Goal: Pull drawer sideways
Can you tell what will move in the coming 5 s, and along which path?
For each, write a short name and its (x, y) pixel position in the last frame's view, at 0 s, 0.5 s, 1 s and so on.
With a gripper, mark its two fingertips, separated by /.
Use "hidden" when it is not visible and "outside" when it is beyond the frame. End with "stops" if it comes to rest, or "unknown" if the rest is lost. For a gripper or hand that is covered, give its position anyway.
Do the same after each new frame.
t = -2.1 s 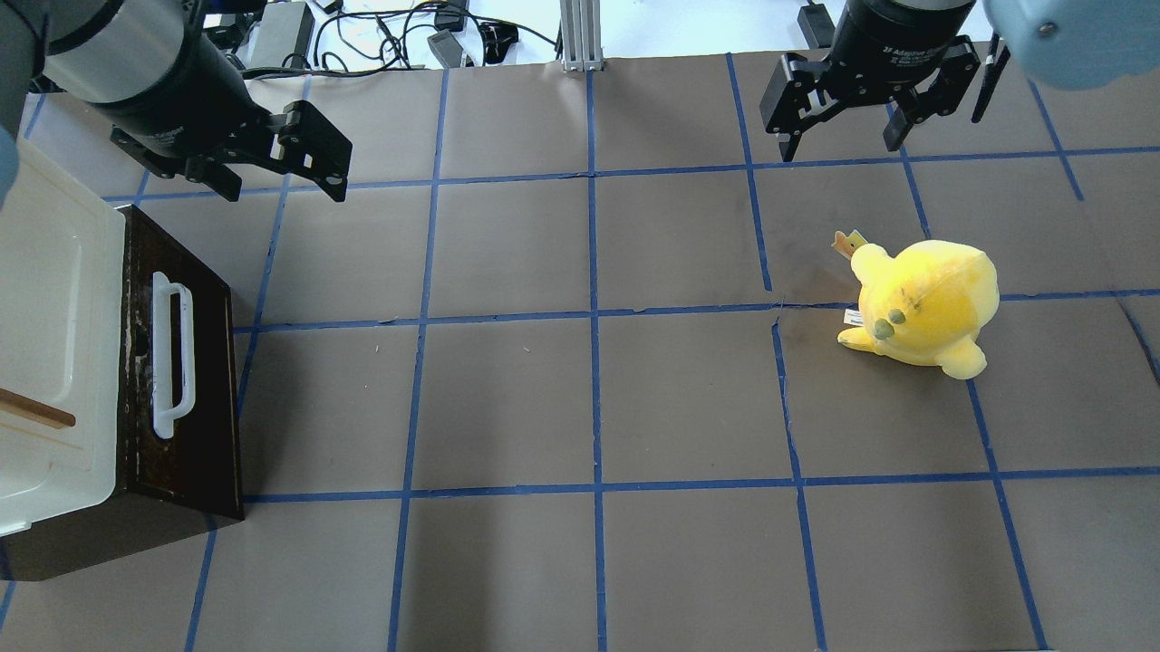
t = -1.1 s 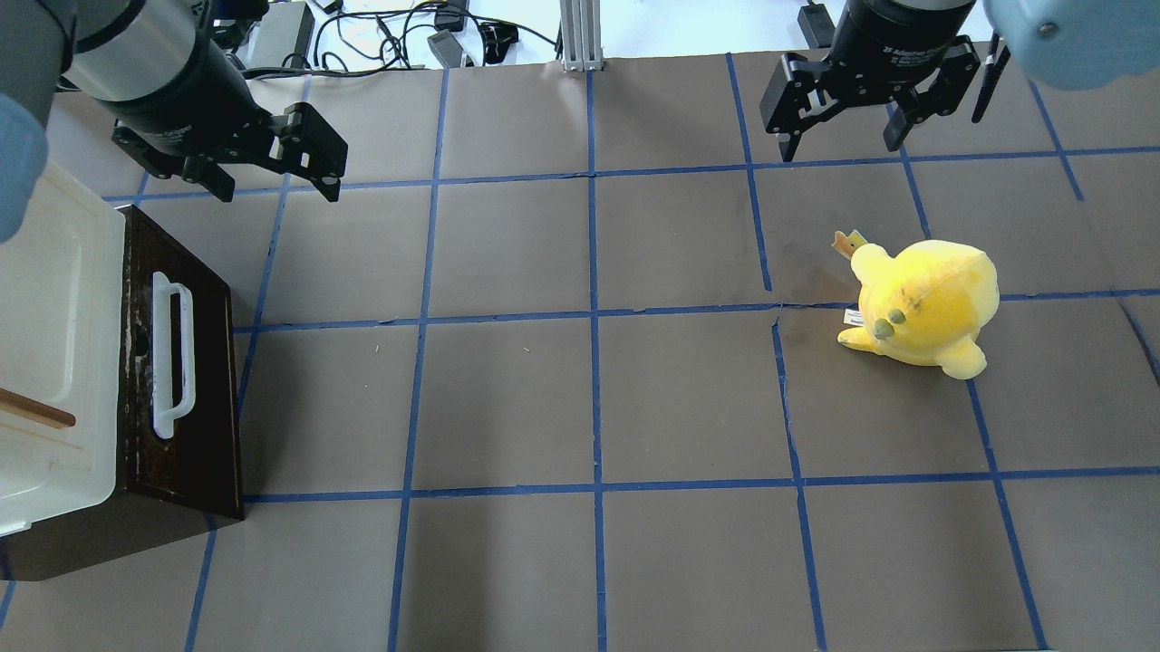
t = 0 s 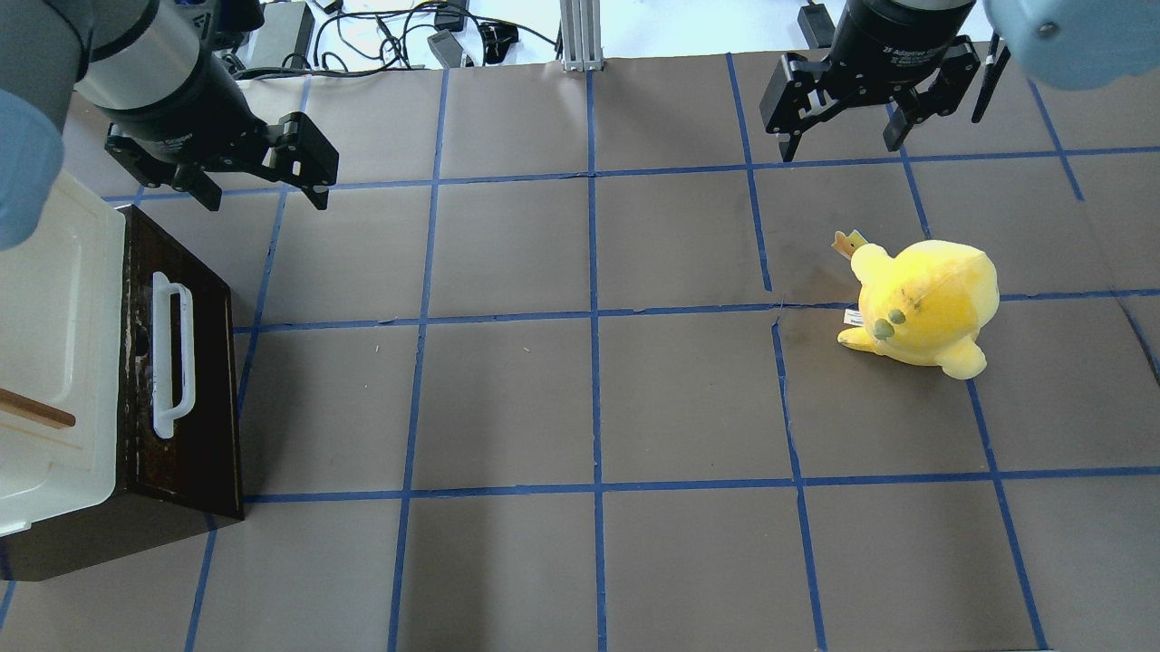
robot's left gripper: (213, 221)/(311, 221) (217, 285)/(307, 292) (195, 301)/(282, 312) (190, 327)/(271, 340) (168, 312)/(243, 336) (168, 307)/(235, 340) (168, 303)/(227, 339) (157, 299)/(214, 337) (149, 307)/(204, 344) (151, 312)/(200, 344) (154, 316)/(195, 343)

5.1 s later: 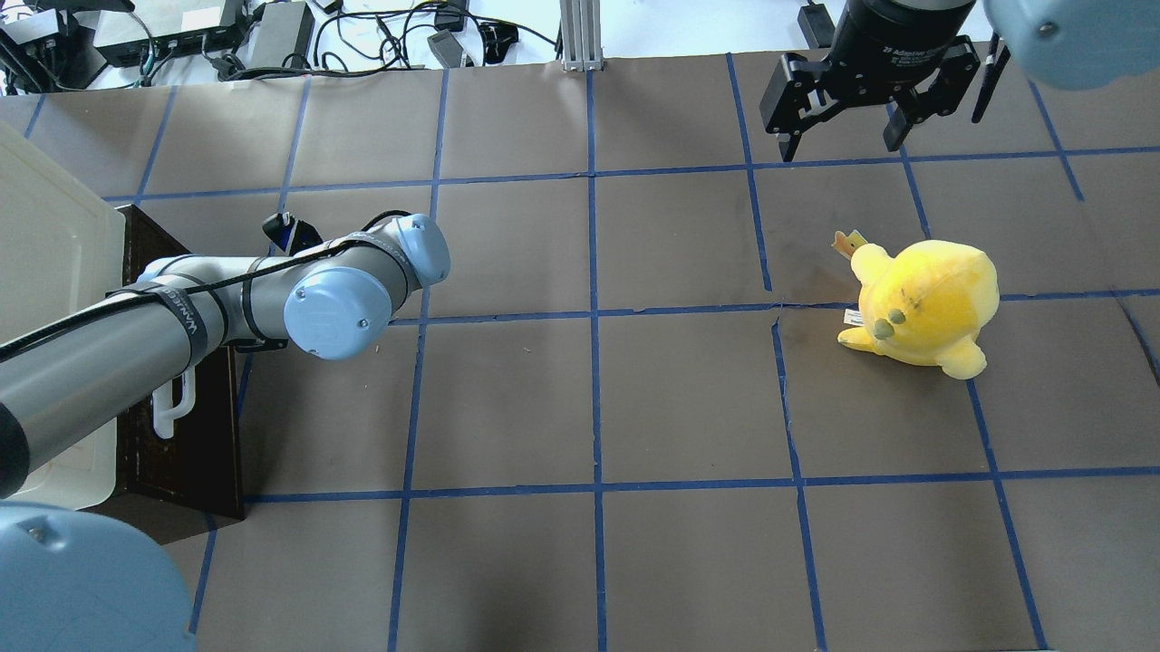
robot's left gripper: (155, 318)/(192, 342) (156, 319)/(190, 341) (156, 319)/(191, 341) (163, 328)/(193, 347) (163, 328)/(192, 346) (165, 330)/(189, 345) (166, 331)/(188, 344) (167, 332)/(186, 343) (168, 332)/(186, 342) (174, 330)/(192, 340) (181, 326)/(199, 337)

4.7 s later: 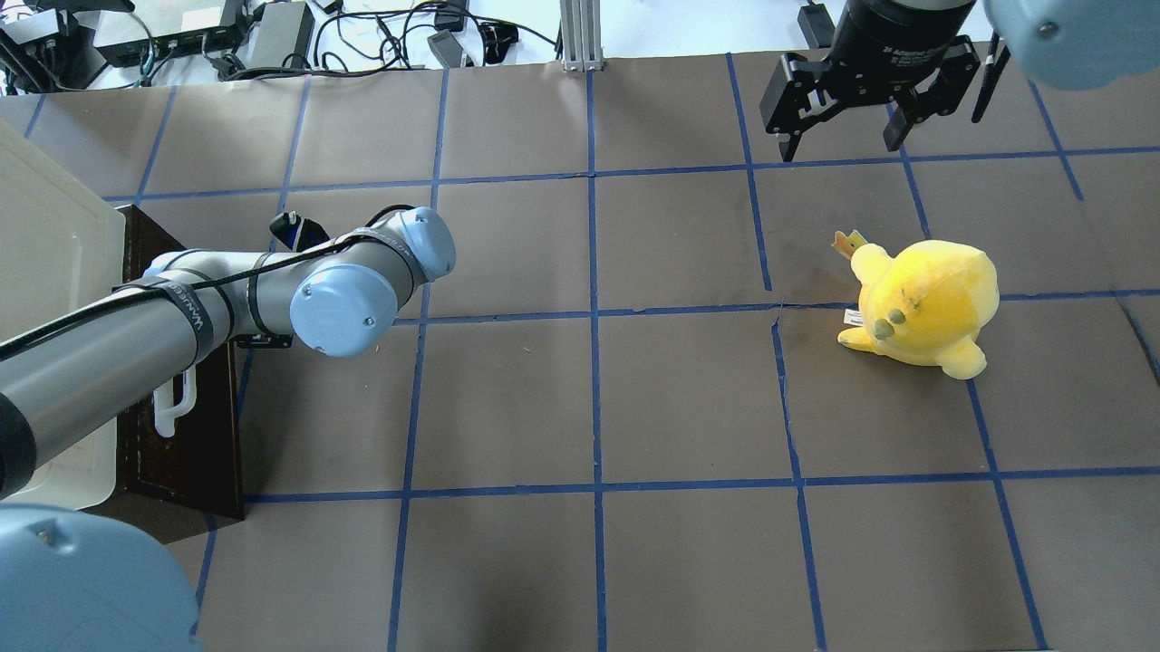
dark wooden drawer with white handle: (94, 369) (94, 369) (94, 369) (94, 369) (94, 369) (96, 368) (100, 366) (103, 364) (122, 361) (147, 355) (173, 349)
robot's left gripper: (177, 328)/(195, 338) (181, 327)/(198, 337) (179, 329)/(197, 340) (177, 331)/(194, 341) (178, 332)/(192, 340) (177, 329)/(192, 337) (180, 327)/(195, 335) (192, 322)/(206, 331) (209, 321)/(223, 329) (231, 316)/(245, 325) (260, 301)/(274, 309)

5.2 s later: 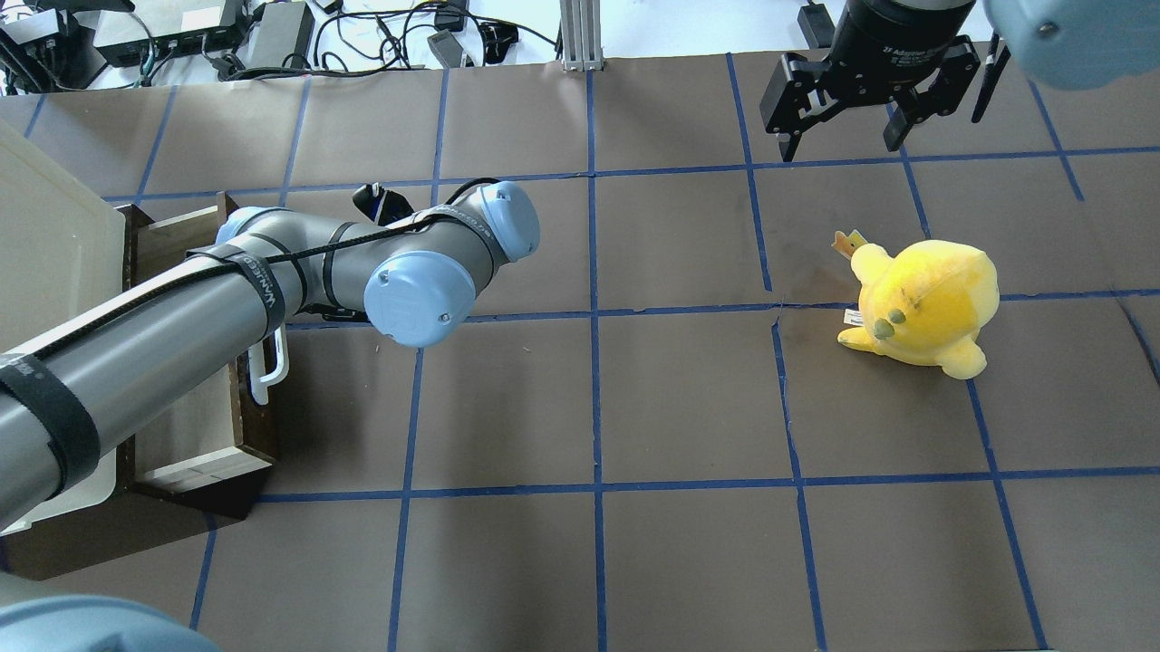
robot's left gripper: (267, 301)/(281, 309) (275, 302)/(289, 311) (278, 301)/(292, 310) (266, 296)/(299, 317) (256, 256)/(313, 294) (285, 233)/(356, 260) (282, 226)/(363, 240) (306, 198)/(387, 208) (289, 182)/(378, 178) (260, 191)/(354, 189) (251, 199)/(347, 197)

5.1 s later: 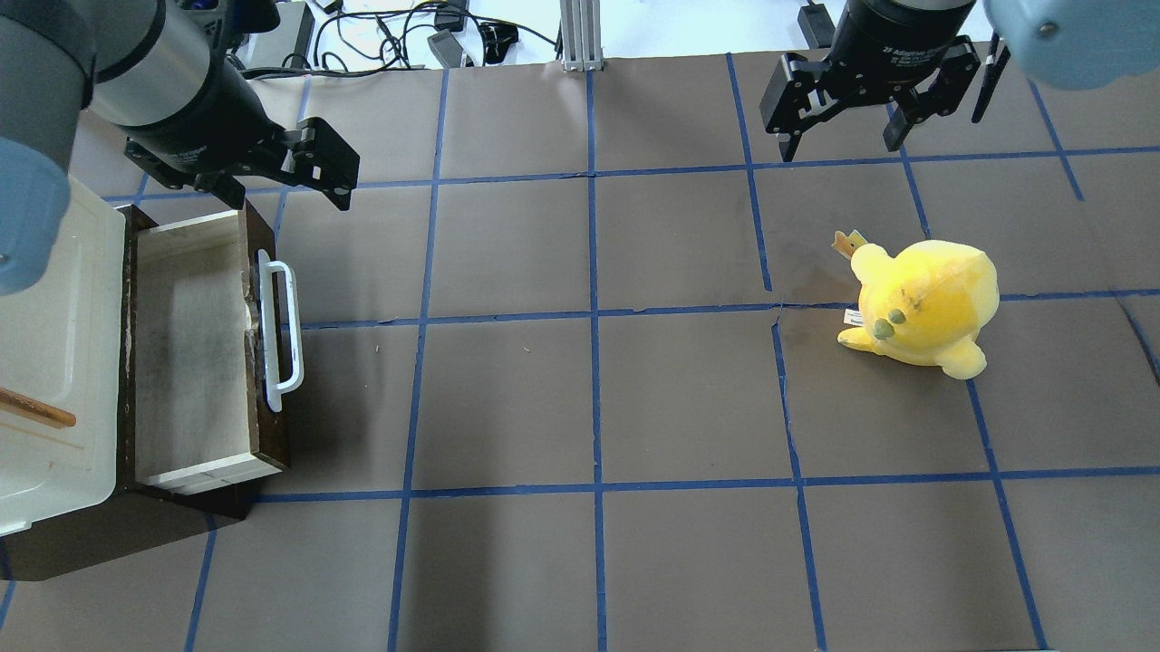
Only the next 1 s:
robot's left gripper: (249, 201)/(345, 200) (231, 204)/(330, 204) (224, 207)/(323, 208)

